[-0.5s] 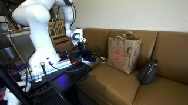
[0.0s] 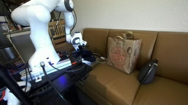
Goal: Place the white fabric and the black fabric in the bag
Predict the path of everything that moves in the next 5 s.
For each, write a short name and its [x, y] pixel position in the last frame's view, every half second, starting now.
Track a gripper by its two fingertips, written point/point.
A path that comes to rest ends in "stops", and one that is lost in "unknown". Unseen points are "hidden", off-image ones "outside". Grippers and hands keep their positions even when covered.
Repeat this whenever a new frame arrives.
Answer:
black fabric: [87, 56] [87, 56] [87, 56] [87, 55] [87, 52] [90, 37] [91, 34] [101, 20] [106, 15] [110, 12] [111, 13]
gripper: [84, 54]/[82, 52] [85, 55]/[83, 53] [85, 54]/[85, 53] [84, 52]/[84, 51] [86, 42]/[86, 42] [89, 25]/[89, 25] [91, 20]/[91, 20] [100, 5]/[100, 5] outside outside outside

